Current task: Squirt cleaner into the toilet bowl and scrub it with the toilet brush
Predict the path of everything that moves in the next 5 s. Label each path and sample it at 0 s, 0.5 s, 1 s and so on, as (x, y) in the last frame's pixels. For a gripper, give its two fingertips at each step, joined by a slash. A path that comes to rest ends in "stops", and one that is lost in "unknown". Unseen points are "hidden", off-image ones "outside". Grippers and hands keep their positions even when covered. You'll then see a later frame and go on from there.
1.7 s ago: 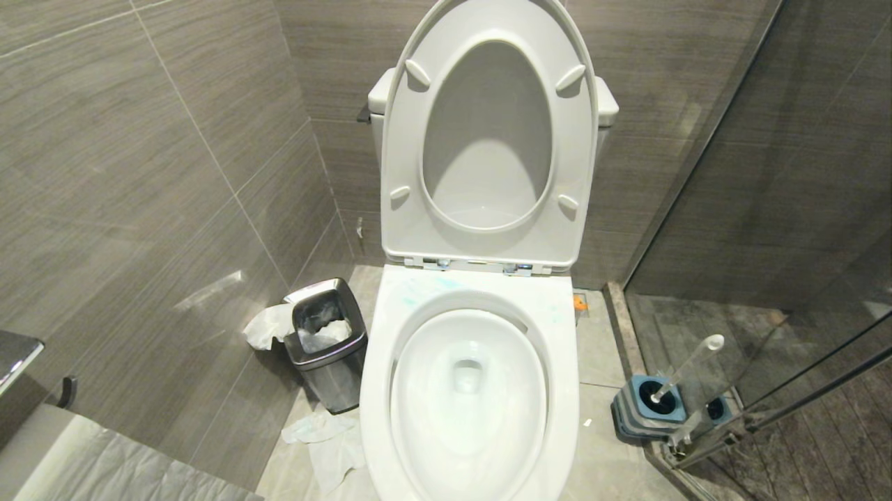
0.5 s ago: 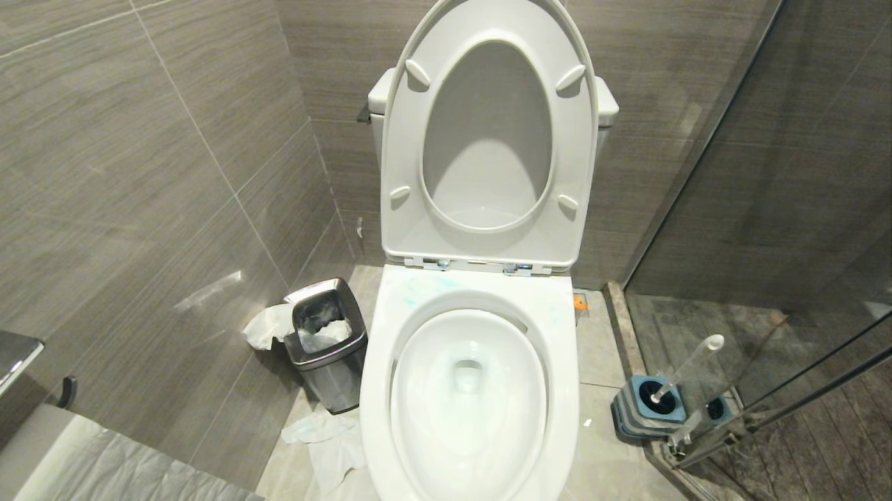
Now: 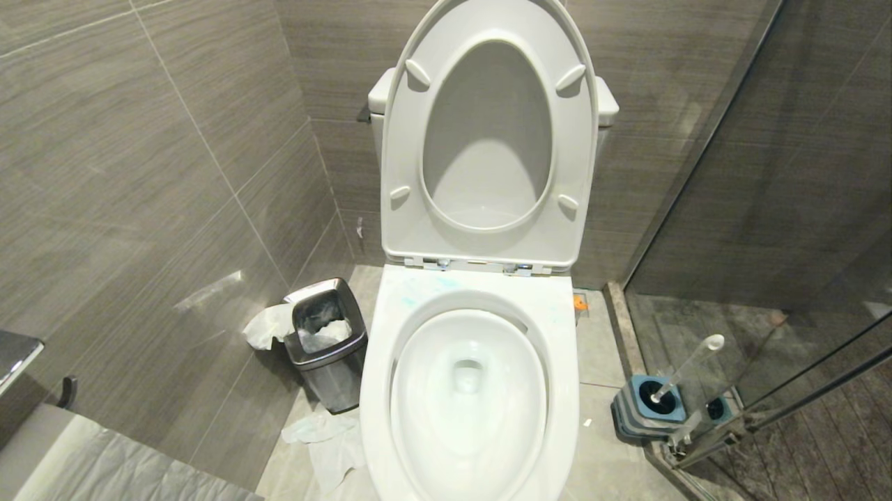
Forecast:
white cleaner bottle with orange cap: (570, 316) (570, 316) (570, 316) (570, 316) (570, 316) (570, 316) (571, 313) (572, 308) (581, 290) (590, 273) (601, 257)

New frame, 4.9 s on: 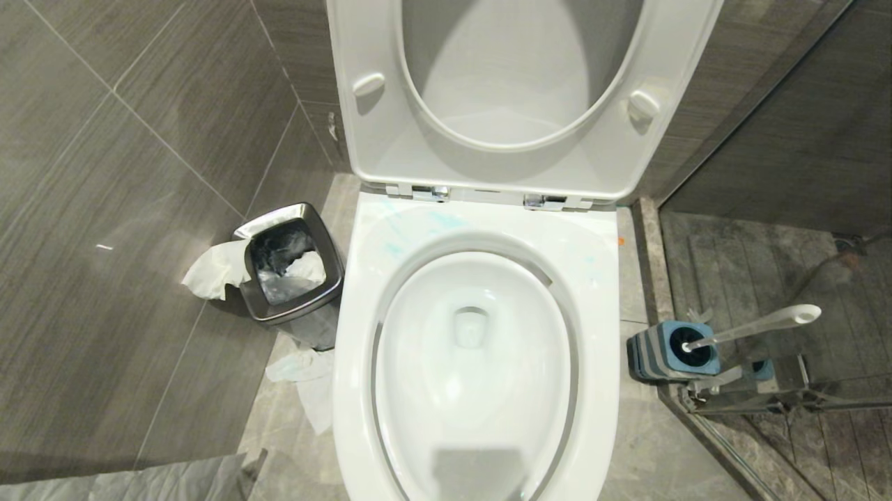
right gripper: outside outside outside outside outside outside (809, 433)/(814, 425) (719, 332)/(724, 322) (696, 300)/(702, 289) (679, 300)/(685, 285) (665, 297)/(676, 272)

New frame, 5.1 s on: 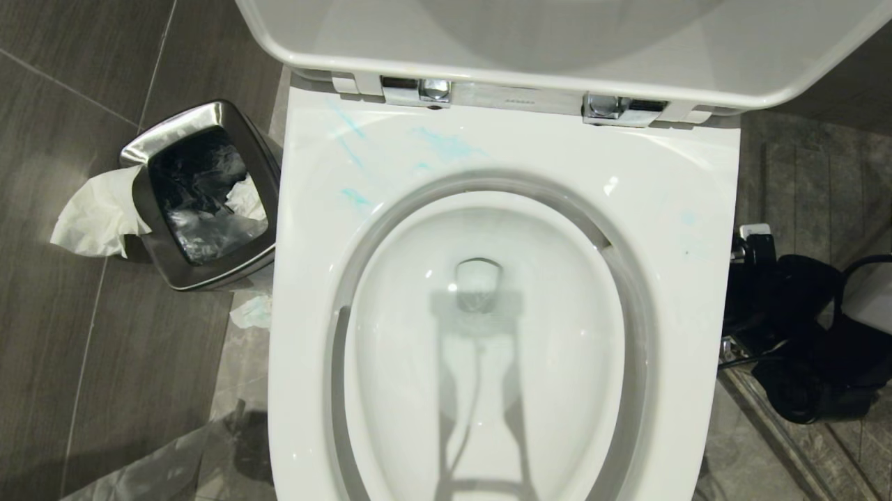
right gripper: (663, 296)/(675, 270) (644, 289)/(666, 247) (630, 281)/(659, 230) (627, 275)/(659, 225) (625, 270)/(659, 220) (623, 265)/(659, 217) (622, 262)/(656, 216) (622, 260)/(654, 217) (622, 258)/(653, 220) (623, 257)/(652, 223) (636, 240)/(664, 208)

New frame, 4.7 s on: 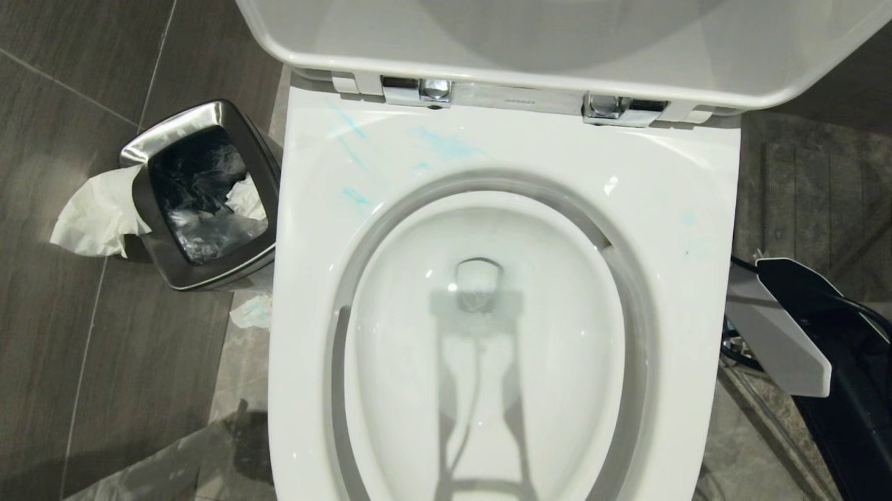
white cleaner bottle with orange cap: hidden hidden (704, 167) (750, 131) (804, 89) (845, 83) (871, 132) (885, 164) hidden (889, 271) (886, 279)
right gripper: (623, 256)/(651, 224) (648, 225)/(676, 193) (673, 195)/(701, 163) (720, 154)/(751, 121) (770, 112)/(805, 76) (827, 79)/(862, 45) outside outside outside outside outside

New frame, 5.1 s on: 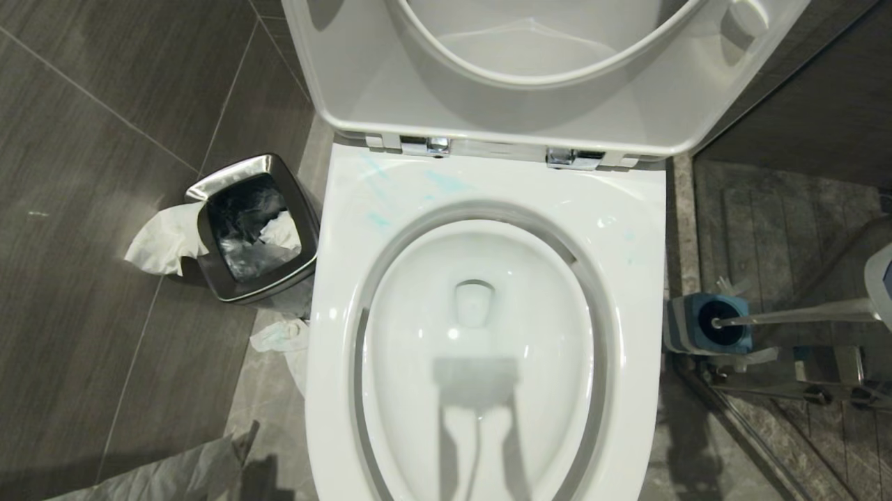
white cleaner bottle with orange cap: (885, 283) (879, 285) (874, 285) (863, 265) (835, 219) (793, 202) (761, 202) (729, 202) (686, 198) (646, 197) (619, 205)
right gripper: outside outside outside outside (810, 188)/(850, 142) (729, 204)/(772, 147) (700, 208)/(732, 157) (670, 212)/(691, 168) (639, 208)/(665, 176) (609, 213)/(643, 187) (585, 243)/(616, 206)

